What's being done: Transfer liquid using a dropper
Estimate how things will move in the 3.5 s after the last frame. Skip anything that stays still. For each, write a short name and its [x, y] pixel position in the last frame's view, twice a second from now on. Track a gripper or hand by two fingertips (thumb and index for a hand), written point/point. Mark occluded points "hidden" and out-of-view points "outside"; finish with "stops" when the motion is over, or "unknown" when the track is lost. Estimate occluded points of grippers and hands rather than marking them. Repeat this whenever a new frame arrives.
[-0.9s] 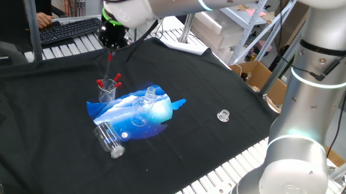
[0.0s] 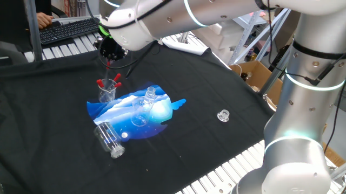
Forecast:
glass dropper with red bulb: [107, 73] [107, 75] [108, 84] stops
human hand: [54, 17]/[51, 23] [54, 17]/[51, 23] [54, 17]/[51, 23] [54, 17]/[51, 23] [53, 17]/[51, 23] [55, 17]/[54, 21] [68, 12]/[74, 12] [81, 15]/[88, 16]
gripper: [109, 61]/[109, 61] [109, 62]/[110, 62] [108, 61]/[110, 62] [108, 62]/[113, 64] [110, 66]/[115, 68] [123, 70]/[128, 71] [141, 73]/[143, 73] [151, 74]/[151, 74]

